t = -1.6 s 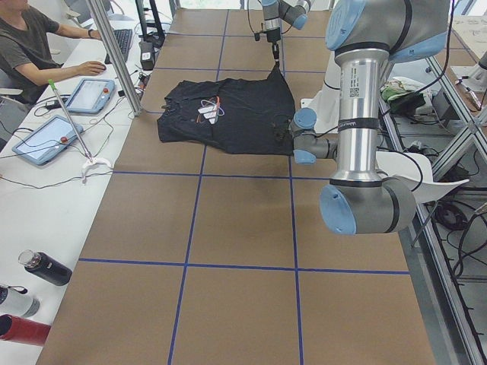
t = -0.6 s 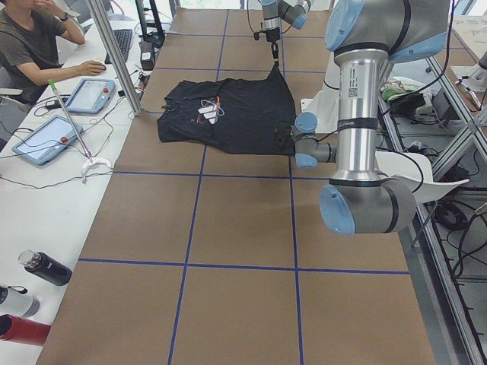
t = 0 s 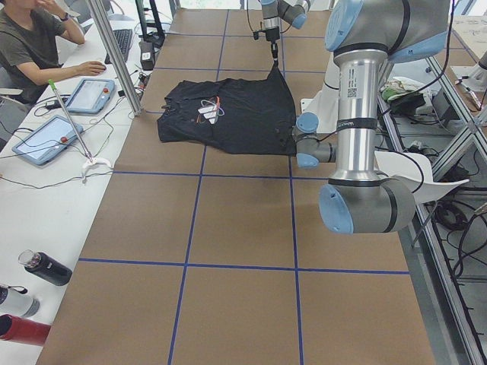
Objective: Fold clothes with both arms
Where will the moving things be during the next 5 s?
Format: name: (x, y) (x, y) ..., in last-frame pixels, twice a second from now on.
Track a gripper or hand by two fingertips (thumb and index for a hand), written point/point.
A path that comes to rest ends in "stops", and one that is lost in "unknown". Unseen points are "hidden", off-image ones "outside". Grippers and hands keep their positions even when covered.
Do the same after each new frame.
black printed t-shirt: (231, 115) (231, 115) (231, 115) (232, 114) (233, 113) (235, 112) (246, 111) (258, 110) (257, 111) (249, 114) (242, 114)
robot's left gripper: (297, 154)/(292, 137) (297, 153)/(292, 138) (297, 150)/(293, 139) (295, 146)/(294, 145) (295, 143)/(295, 142) (303, 129)/(303, 129) (316, 121)/(316, 121) (335, 110)/(335, 110) (325, 111)/(325, 111) (299, 109)/(298, 109) (269, 105)/(268, 105)
robot's right gripper: (278, 64)/(278, 64) (278, 64)/(278, 64) (278, 64)/(278, 63) (278, 64)/(278, 64) (278, 64)/(278, 64) (282, 61)/(282, 61) (299, 51)/(299, 51) (307, 45)/(307, 45) (298, 45)/(298, 45) (272, 46)/(272, 46) (253, 52)/(253, 52)

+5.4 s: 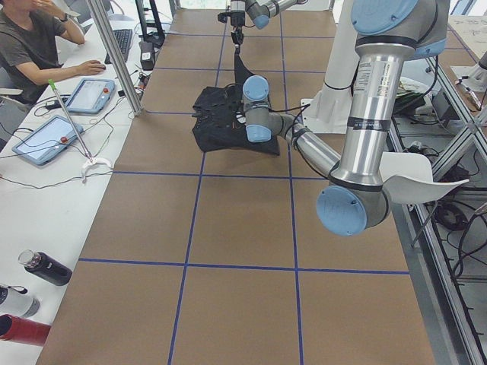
robot's left gripper: (250, 111)/(250, 111) (236, 119)/(236, 119) (219, 129)/(219, 129) (213, 137)/(213, 137) (210, 141)/(210, 141) (207, 137)/(207, 137) (206, 136)/(206, 136) (205, 137)/(205, 137) (203, 139)/(203, 138) (204, 144)/(199, 131) (205, 143)/(199, 125)
robot's right gripper: (240, 52)/(240, 52) (228, 55)/(228, 55) (220, 60)/(220, 60) (216, 62)/(216, 62) (212, 64)/(212, 64) (209, 64)/(209, 64) (208, 64)/(208, 64) (208, 64)/(208, 64) (208, 64)/(208, 64) (206, 64)/(212, 64) (215, 67)/(223, 66)

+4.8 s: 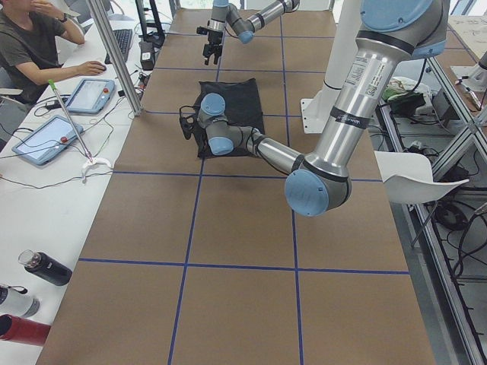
black printed t-shirt: (229, 119) (229, 119) (229, 119) (229, 119) (229, 119) (233, 118) (236, 118) (239, 118) (251, 116) (261, 115) (261, 115)
robot's left gripper: (205, 144)/(199, 127) (206, 137)/(200, 119) (207, 132)/(201, 114) (207, 131)/(202, 112) (208, 131)/(202, 112) (208, 132)/(202, 113) (208, 132)/(202, 114) (208, 132)/(202, 114) (208, 132)/(202, 114) (211, 130)/(206, 112) (237, 133)/(231, 114)
robot's right gripper: (209, 65)/(217, 64) (229, 70)/(236, 68) (244, 76)/(250, 74) (250, 79)/(255, 76) (252, 81)/(257, 78) (253, 82)/(257, 80) (257, 81)/(257, 81) (275, 77)/(275, 77) (301, 75)/(302, 75) (301, 73)/(302, 73) (273, 68)/(276, 69)

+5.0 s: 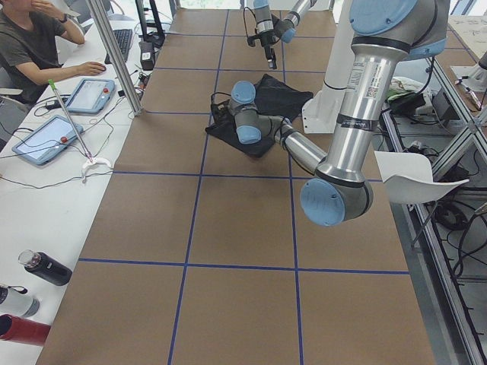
black printed t-shirt: (261, 115) (261, 115) (261, 115) (261, 115) (261, 115) (261, 115) (261, 114) (256, 115) (250, 116) (240, 117) (231, 119)
robot's left gripper: (235, 132)/(230, 113) (252, 148)/(246, 130) (260, 154)/(254, 138) (262, 156)/(256, 140) (261, 157)/(255, 142) (260, 156)/(255, 145) (258, 150)/(258, 149) (250, 151)/(250, 150) (220, 145)/(220, 144) (195, 138)/(195, 138) (178, 131)/(178, 131)
robot's right gripper: (274, 68)/(277, 69) (261, 68)/(264, 69) (260, 71)/(264, 72) (260, 70)/(264, 72) (260, 70)/(264, 72) (260, 70)/(264, 72) (260, 70)/(263, 71) (259, 69)/(262, 71) (257, 69)/(261, 71) (254, 68)/(259, 70) (251, 66)/(256, 68)

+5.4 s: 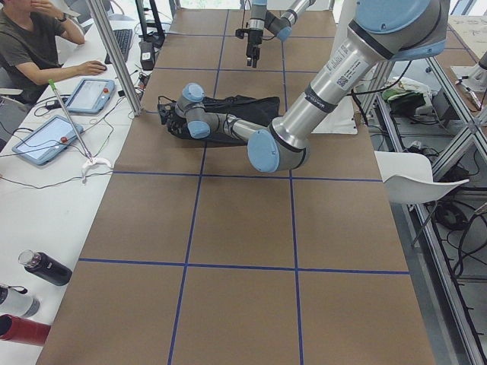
hand on the left: (37, 5)/(30, 2) (37, 5)/(30, 2) (37, 5)/(30, 2) (37, 5)/(30, 2) (37, 5)/(30, 2) (39, 7)/(32, 3) (42, 11)/(37, 5) (45, 14)/(41, 7) (71, 23)/(72, 17) (100, 33)/(106, 27) (111, 36)/(118, 31)
robot's left gripper: (173, 129)/(172, 129) (171, 131)/(170, 126) (169, 132)/(166, 115) (177, 134)/(174, 116) (184, 136)/(182, 118) stops
robot's right gripper: (251, 66)/(256, 67) (250, 65)/(255, 67) (248, 64)/(251, 65) (250, 76)/(250, 73) (256, 91)/(254, 83) (263, 99)/(259, 90) (264, 100)/(260, 90) (263, 100)/(259, 89) (261, 98)/(257, 88) stops

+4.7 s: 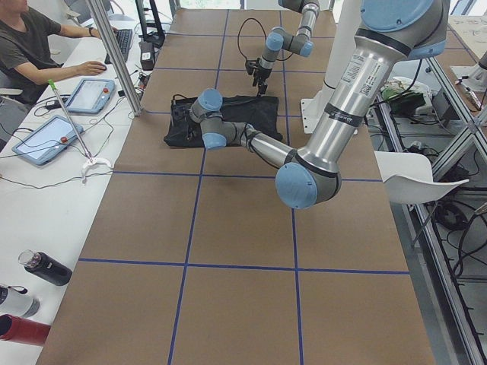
hand on the right: (97, 65)/(107, 67) (97, 65)/(106, 67) (97, 65)/(106, 66) (97, 63)/(105, 62) (97, 62)/(105, 59) (97, 62)/(106, 60) (97, 61)/(106, 59) (96, 61)/(105, 58) (95, 60)/(104, 57) (96, 62)/(104, 61) (97, 64)/(106, 65)
robot's right gripper: (259, 96)/(256, 86) (260, 97)/(256, 87) (258, 100)/(254, 90) (254, 100)/(250, 90) (251, 99)/(247, 88) (248, 96)/(245, 85) (249, 96)/(245, 85) (252, 98)/(247, 88) (253, 99)/(249, 89) (252, 99)/(247, 88) (250, 97)/(246, 86)

